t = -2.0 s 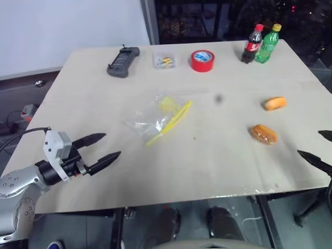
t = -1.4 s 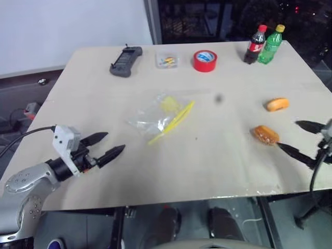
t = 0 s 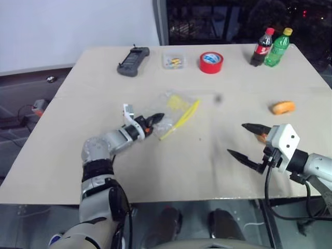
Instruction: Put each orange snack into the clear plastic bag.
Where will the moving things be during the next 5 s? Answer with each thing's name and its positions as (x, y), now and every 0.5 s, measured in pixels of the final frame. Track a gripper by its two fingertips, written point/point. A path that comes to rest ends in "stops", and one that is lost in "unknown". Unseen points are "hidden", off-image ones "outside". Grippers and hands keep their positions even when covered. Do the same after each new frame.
clear plastic bag with yellow zipper: (169, 114) (175, 112) (181, 110) (183, 110) (185, 109) (183, 101) (185, 99) (189, 98) (190, 97) (186, 100) (184, 101)
orange bun with white sprinkles: (267, 137) hidden hidden hidden (258, 133) (259, 132) (259, 133) (260, 133) hidden hidden hidden
plain orange bun: (283, 107) (279, 105) (274, 103) (272, 103) (272, 102) hidden hidden (273, 101) (270, 100) stops
left gripper: (164, 114)/(160, 119) (168, 108)/(165, 112) (172, 103)/(170, 106) (169, 104)/(167, 107) (163, 104)/(160, 108) (165, 99)/(171, 107) (167, 99)/(173, 106) (170, 101)/(173, 104) (172, 102)/(174, 105) (174, 105)/(176, 107) (174, 106)/(176, 108)
right gripper: (227, 149)/(241, 125) (216, 131)/(229, 106) (206, 112)/(216, 87) (204, 107)/(208, 88) (209, 96)/(207, 92) (211, 90)/(210, 86) (211, 90)/(212, 85) (212, 94)/(216, 86) (211, 96)/(220, 88) (203, 100)/(207, 94) (199, 108)/(203, 93)

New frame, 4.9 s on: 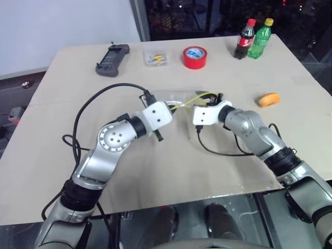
orange bun with white sprinkles: hidden (265, 134) (263, 134) (264, 131) (257, 125) (230, 114) (205, 106) (197, 106) (196, 106) (192, 107) (191, 107)
plain orange bun: (269, 100) (274, 101) (275, 102) (274, 102) (274, 102) (275, 102) (275, 102) (273, 101) (270, 101) (271, 101) (274, 101)
left gripper: (175, 106)/(177, 108) (169, 106)/(171, 108) (167, 106)/(169, 108) (168, 106)/(169, 108) (168, 106)/(169, 108) (167, 107)/(169, 109) (168, 109)/(169, 112) (173, 118)/(174, 120) (166, 114)/(167, 116) (161, 110)/(163, 113) (160, 111)/(161, 114)
right gripper: (193, 106)/(196, 92) (221, 115)/(233, 96) (244, 132)/(261, 114) (252, 138)/(271, 124) (245, 130)/(261, 118) (222, 119)/(235, 108) (201, 112)/(211, 101) (194, 113)/(202, 103) (186, 115)/(199, 99) (214, 113)/(225, 96) (253, 104)/(263, 93)

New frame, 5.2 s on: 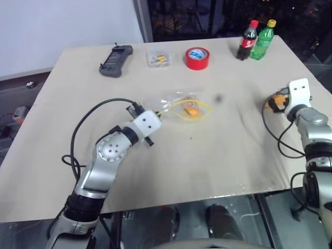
clear plastic bag with yellow zipper: (178, 106) (178, 106) (178, 106) (178, 106) (178, 106) (173, 108) (163, 113) (152, 113) (149, 112) (148, 110) (147, 110)
orange bun with white sprinkles: (191, 107) (190, 107) (189, 107) (188, 107) (189, 107) (183, 108) (166, 108) (153, 107) (154, 106) stops
plain orange bun: (275, 101) (275, 103) (273, 103) (270, 102) (238, 107) (190, 117) (176, 117) (175, 119) (177, 117) (179, 115) (178, 114)
left gripper: (159, 112)/(161, 114) (160, 111)/(162, 113) (162, 110)/(163, 112) (162, 110)/(163, 112) (161, 111)/(163, 113) (163, 116)/(164, 118) (162, 123)/(163, 125) (154, 124)/(155, 126) (145, 125)/(147, 127) (137, 123)/(139, 125) (138, 122)/(140, 124)
right gripper: (269, 101)/(278, 92) (266, 102)/(284, 98) (260, 103)/(289, 104) (259, 100)/(281, 100) (233, 104)/(242, 101) (188, 112)/(191, 109) (172, 115)/(177, 110) (171, 118)/(180, 111) (174, 122)/(189, 111) (174, 126)/(189, 112) (176, 119)/(186, 111)

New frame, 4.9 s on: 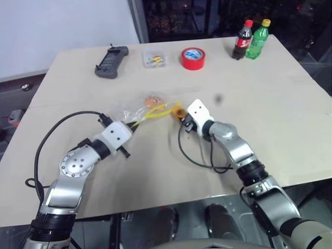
clear plastic bag with yellow zipper: (148, 109) (146, 112) (146, 116) (148, 117) (153, 117) (151, 116) (153, 115) (156, 77) (159, 88) (160, 88) (156, 89)
orange bun with white sprinkles: (155, 103) (155, 106) (153, 109) (153, 112) (161, 114) (160, 115) (161, 115) (155, 87) (155, 94) stops
plain orange bun: (180, 114) (168, 116) (160, 116) (151, 117) (157, 120) (155, 119) (157, 118) (156, 92) (156, 98) stops
left gripper: (137, 122)/(139, 124) (141, 123)/(143, 126) (144, 130)/(145, 133) (145, 131)/(146, 134) (137, 123)/(140, 125) (135, 120)/(137, 122) (135, 119)/(137, 121) (135, 54)/(138, 57) (145, 72)/(148, 74) (137, 75)/(140, 77) (133, 76)/(136, 78)
right gripper: (179, 118)/(188, 110) (165, 120)/(176, 112) (157, 120)/(168, 112) (149, 123)/(159, 113) (162, 124)/(172, 108) (179, 127)/(186, 108) (179, 114)/(179, 110) (229, 53)/(231, 50) (197, 106)/(204, 94) (182, 106)/(191, 95) (179, 101)/(185, 94)

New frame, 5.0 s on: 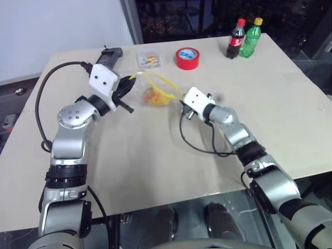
clear plastic bag with yellow zipper: (156, 89) (169, 75) (178, 86) (182, 115) (183, 115) (182, 115) (182, 115) (182, 115) (182, 115) (187, 107) (189, 68)
orange bun with white sprinkles: (154, 95) (185, 81) (194, 88) (196, 111) (196, 111) (198, 112) (198, 112) (198, 112) (198, 112) (199, 108) (203, 75)
plain orange bun: (156, 99) (176, 85) (183, 89) (186, 112) (188, 112) (189, 113) (188, 113) (188, 113) (189, 113) (191, 109) (193, 77)
left gripper: (133, 76)/(136, 78) (140, 59)/(143, 61) (152, 76)/(154, 78) (162, 115)/(164, 117) (165, 116)/(166, 119) (164, 116)/(165, 119) (164, 117)/(165, 120) (164, 117)/(165, 120) (164, 116)/(165, 119) (161, 105)/(163, 108) (159, 47)/(161, 50)
right gripper: (179, 101)/(185, 94) (199, 63)/(202, 58) (214, 78)/(217, 70) (210, 123)/(215, 108) (173, 125)/(174, 110) (167, 122)/(168, 112) (168, 119)/(167, 116) (169, 120)/(169, 116) (169, 120)/(169, 115) (216, 104)/(217, 100) (226, 47)/(228, 42)

